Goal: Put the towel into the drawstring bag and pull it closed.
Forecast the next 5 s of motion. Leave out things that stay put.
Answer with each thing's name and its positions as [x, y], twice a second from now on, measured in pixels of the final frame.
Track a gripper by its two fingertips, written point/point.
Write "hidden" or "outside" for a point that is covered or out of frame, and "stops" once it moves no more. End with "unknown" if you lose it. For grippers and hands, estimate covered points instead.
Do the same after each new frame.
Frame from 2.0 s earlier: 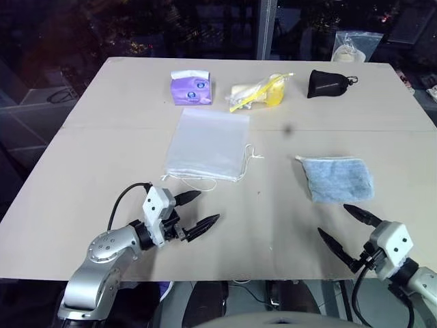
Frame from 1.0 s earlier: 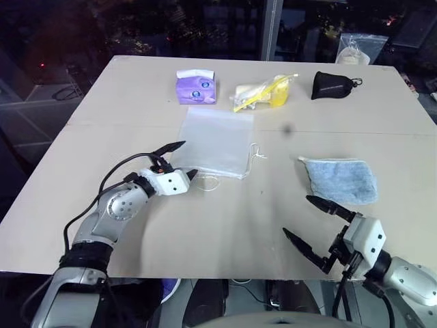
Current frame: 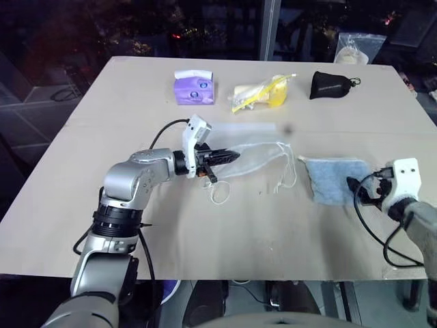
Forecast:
white translucent drawstring bag: [242, 148] [246, 141] [250, 146] [246, 143] [243, 131] [243, 130] [237, 147] [231, 158] [227, 148] [219, 140] [229, 142]
light blue towel: [339, 180] [318, 184] [278, 182] [267, 174] [266, 165] [267, 156] [259, 155] [251, 168] [247, 165] [247, 155] [255, 163]
left gripper: [239, 154]/[240, 156] [244, 148]/[244, 150] [260, 158]/[260, 160] [265, 164]/[265, 166] [258, 174]/[258, 176] [256, 175]/[256, 178] [264, 176]/[264, 178] [262, 173]/[262, 175] [249, 168]/[249, 170] [253, 169]/[253, 171] [262, 170]/[262, 172]
right gripper: [347, 180]/[348, 178] [326, 184]/[327, 182] [283, 180]/[284, 177] [265, 169]/[267, 166] [262, 160]/[265, 157] [265, 159]/[268, 156] [260, 155]/[262, 152] [254, 169]/[260, 162] [250, 174]/[258, 165] [248, 162]/[250, 159] [261, 163]/[263, 160]

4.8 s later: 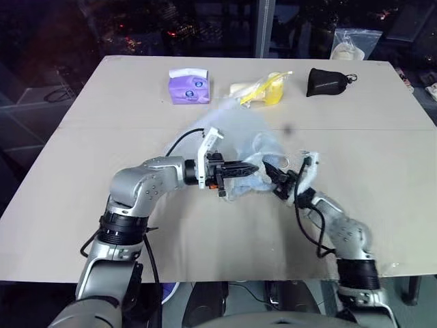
white translucent drawstring bag: [229, 143] [230, 140] [233, 141] [231, 146] [222, 140] [218, 141] [226, 149] [229, 144] [227, 137] [224, 134] [231, 132]
light blue towel: [257, 164] [253, 162] [252, 160] [250, 156] [241, 149] [236, 146] [244, 154] [250, 159] [242, 154] [233, 147] [239, 143]
left gripper: [259, 167]/[259, 169] [268, 175]/[268, 178] [272, 178]/[272, 180] [259, 161]/[259, 163] [253, 160]/[253, 162] [256, 176]/[256, 178] [258, 174]/[258, 176] [252, 149]/[252, 151] [241, 141]/[241, 143] [233, 133]/[232, 135] [240, 138]/[239, 140]
right gripper: [262, 164]/[264, 161] [259, 161]/[262, 158] [258, 162]/[265, 157] [255, 169]/[263, 163] [245, 164]/[249, 160] [244, 160]/[247, 156] [254, 168]/[262, 161] [265, 168]/[281, 158] [272, 164]/[280, 158] [248, 159]/[259, 149] [240, 158]/[254, 143]

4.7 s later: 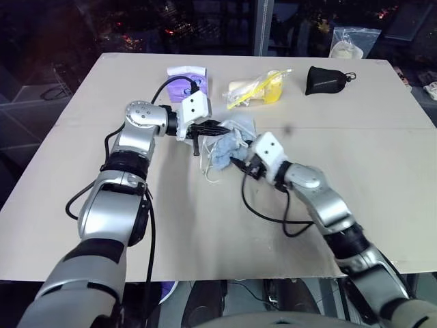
white translucent drawstring bag: [223, 134] [236, 131] [250, 127] [253, 127] [242, 130] [234, 166] [232, 152] [229, 144] [229, 132] [230, 135] [235, 136]
light blue towel: [229, 146] [246, 142] [263, 138] [269, 135] [250, 131] [244, 159] [251, 156] [246, 150] [240, 139] [240, 141] [245, 142]
left gripper: [231, 130]/[230, 132] [246, 143]/[245, 145] [261, 157]/[261, 159] [279, 173]/[278, 175] [277, 178]/[277, 181] [268, 169]/[268, 172] [255, 136]/[255, 138] [246, 131]/[246, 133] [241, 117]/[241, 119] [194, 131]/[201, 143] [206, 141]/[215, 153]
right gripper: [230, 158]/[246, 141] [247, 158]/[259, 144] [264, 157]/[273, 147] [277, 159]/[284, 152] [269, 146]/[274, 141] [257, 180]/[264, 168] [270, 161]/[285, 146] [264, 160]/[268, 156] [272, 147]/[275, 145] [274, 142]/[277, 140] [277, 143]/[280, 141]

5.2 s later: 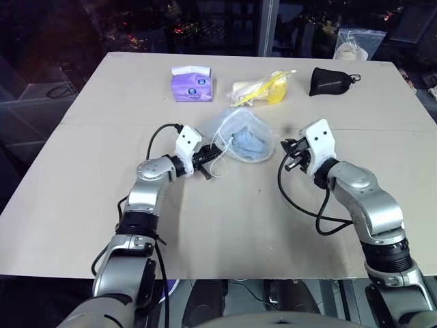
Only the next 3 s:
white translucent drawstring bag: [236, 135] [253, 105] [270, 74] [274, 112] [275, 106] [268, 115] [261, 126]
light blue towel: [246, 141] [259, 110] [272, 79] [273, 119] [278, 115] [272, 121] [264, 128]
left gripper: [217, 146]/[222, 151] [187, 87]/[191, 91] [157, 29]/[159, 31] [180, 56]/[181, 58] [144, 57]/[145, 60] [185, 103]/[187, 106] [219, 140]/[229, 152]
right gripper: [281, 142]/[283, 140] [325, 105]/[328, 102] [369, 68]/[372, 65] [361, 83]/[364, 81] outside [324, 168]/[326, 166] [315, 178]/[331, 164]

